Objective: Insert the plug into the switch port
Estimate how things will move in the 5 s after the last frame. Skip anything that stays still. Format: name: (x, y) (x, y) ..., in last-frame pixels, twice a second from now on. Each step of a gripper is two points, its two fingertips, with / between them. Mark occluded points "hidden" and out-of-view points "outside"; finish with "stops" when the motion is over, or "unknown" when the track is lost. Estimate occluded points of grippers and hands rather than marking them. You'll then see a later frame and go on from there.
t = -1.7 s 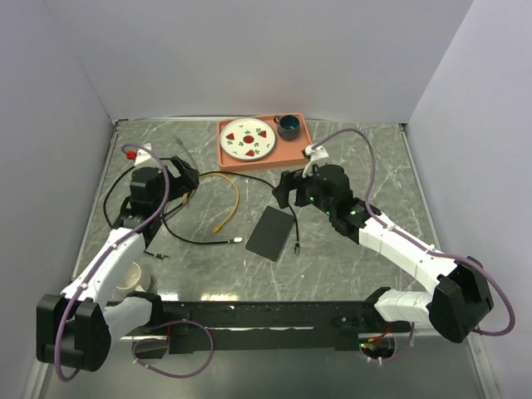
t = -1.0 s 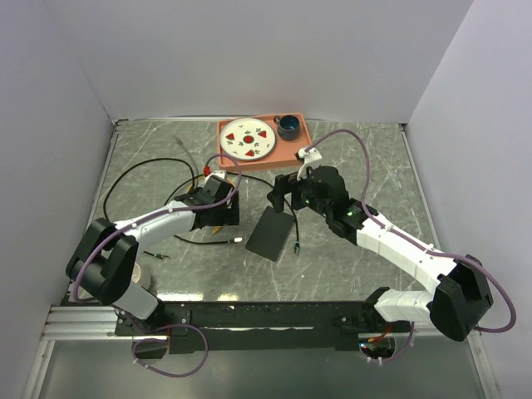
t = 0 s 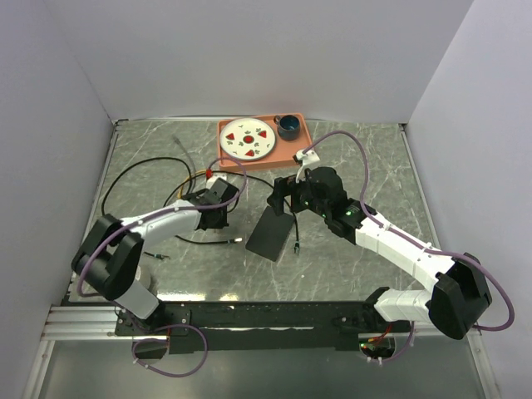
yellow network cable: (205, 192) (246, 180) (283, 171) (291, 191) (299, 212) (305, 230) (299, 228) (294, 226) (291, 224) (291, 228) (300, 234)
robot's left gripper: (216, 222)/(216, 222) (246, 177)/(246, 177) (272, 200)/(272, 200) (289, 228)/(289, 229) (288, 235)/(288, 236) (284, 239)/(284, 239) (273, 236)/(274, 236) (269, 238)/(269, 239) (260, 236)/(260, 237) (266, 231)/(266, 232) (271, 233)/(271, 234)
robot's right gripper: (268, 199)/(292, 191) (275, 195)/(300, 187) (309, 190)/(336, 173) (286, 203)/(309, 181) (280, 208)/(299, 182) (277, 221)/(292, 194) (278, 230)/(289, 201) (267, 241)/(274, 214) (263, 243)/(268, 216) (269, 251)/(275, 222) (268, 240)/(269, 233)

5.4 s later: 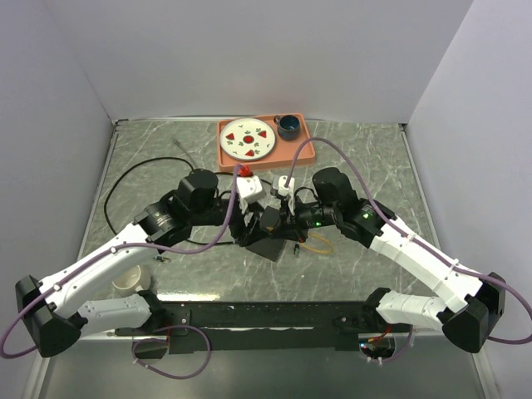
yellow network cable: (308, 239) (308, 234) (309, 230) (311, 231) (311, 229) (312, 227) (313, 224) (321, 221) (314, 232) (315, 253) (315, 254)
robot's left gripper: (264, 210)/(272, 233) (251, 184)/(270, 208) (248, 192)/(261, 227) (258, 197)/(266, 221) (268, 198)/(273, 214) (276, 206)/(276, 207) (287, 196)/(287, 196) (281, 185)/(281, 185) (283, 199)/(283, 199) (284, 210)/(284, 210) (284, 212)/(284, 212)
robot's right gripper: (269, 235)/(269, 235) (275, 221)/(275, 221) (282, 214)/(282, 214) (284, 211)/(284, 211) (283, 213)/(283, 213) (284, 212)/(284, 212) (286, 212)/(291, 197) (304, 203)/(323, 179) (289, 209)/(312, 186) (285, 214)/(303, 193) (282, 224)/(292, 208)

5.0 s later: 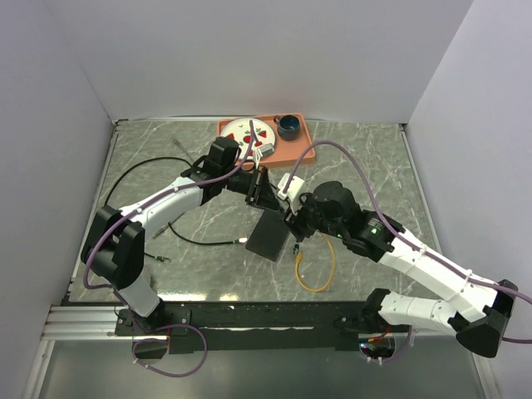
yellow network cable: (315, 254) (311, 256) (307, 258) (305, 262) (298, 273) (289, 289) (285, 295) (286, 294) (278, 290) (267, 293) (269, 294)
robot's left gripper: (284, 212)/(284, 212) (283, 212)/(283, 212) (283, 212)/(283, 212) (260, 193)/(270, 191) (227, 181)/(248, 179) (224, 197)/(246, 195) (231, 204)/(253, 202) (234, 205)/(255, 203) (235, 205)/(256, 203) (229, 203)/(250, 201) (230, 204)/(250, 202)
robot's right gripper: (281, 224)/(291, 208) (286, 219)/(288, 215) (285, 219)/(288, 215) (286, 220)/(288, 216) (284, 236)/(286, 233) (279, 251)/(281, 248) (282, 257)/(284, 255) (290, 259)/(292, 257) (278, 254)/(281, 252) (268, 255)/(270, 253) (275, 255)/(277, 254)

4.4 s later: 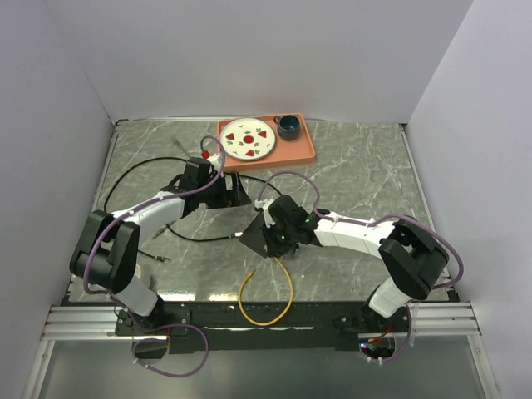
robot's left gripper: (229, 204)/(250, 202) (230, 203)/(250, 202) (236, 205)/(254, 204) (243, 209)/(259, 208) (246, 209)/(260, 207) (247, 213)/(258, 211) (247, 216)/(258, 214) (248, 217)/(258, 216) (248, 220)/(257, 219) stops

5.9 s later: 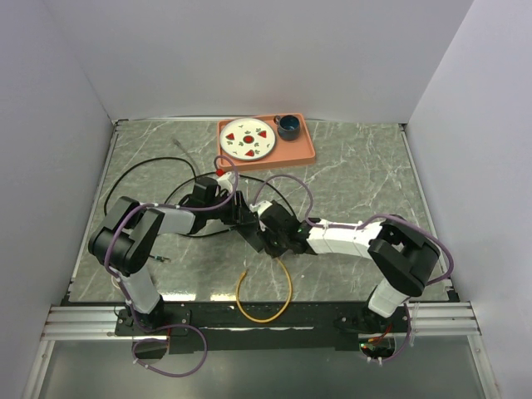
yellow network cable: (264, 291) (265, 290) (265, 289) (275, 285) stops
robot's left gripper: (250, 220)/(258, 221) (250, 219)/(257, 219) (250, 218)/(260, 219) (247, 219)/(262, 219) (238, 208)/(255, 206) (222, 195)/(243, 193) (217, 215)/(239, 215) (209, 227)/(229, 227) (212, 232)/(226, 232) (223, 221)/(235, 221) (230, 217)/(240, 218)
robot's right gripper: (267, 249)/(269, 247) (267, 246)/(269, 244) (267, 246)/(269, 244) (267, 243)/(272, 240) (258, 230)/(280, 218) (261, 221)/(286, 210) (277, 218)/(301, 211) stops

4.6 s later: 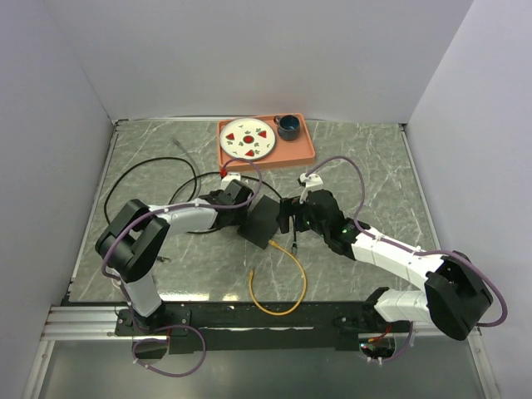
black network cable: (229, 206) (229, 206) (233, 211) (241, 204) (254, 203) (258, 201) (260, 200) (287, 187) (357, 160) (335, 183) (329, 191)
robot's left gripper: (221, 219)/(239, 219) (234, 217)/(240, 217) (233, 215)/(233, 215) (245, 188)/(245, 188) (250, 191)/(250, 191) (251, 188)/(251, 188) (247, 186)/(250, 186) (219, 168)/(241, 173) (215, 171)/(238, 176) (208, 178)/(232, 183) (227, 199)/(238, 203)
robot's right gripper: (278, 218)/(302, 212) (278, 218)/(302, 211) (278, 215)/(302, 208) (268, 209)/(289, 199) (254, 211)/(270, 201) (242, 205)/(252, 197) (245, 198)/(245, 198) (282, 163)/(282, 163) (366, 122)/(366, 122) (272, 222)/(272, 222) (261, 234)/(261, 234)

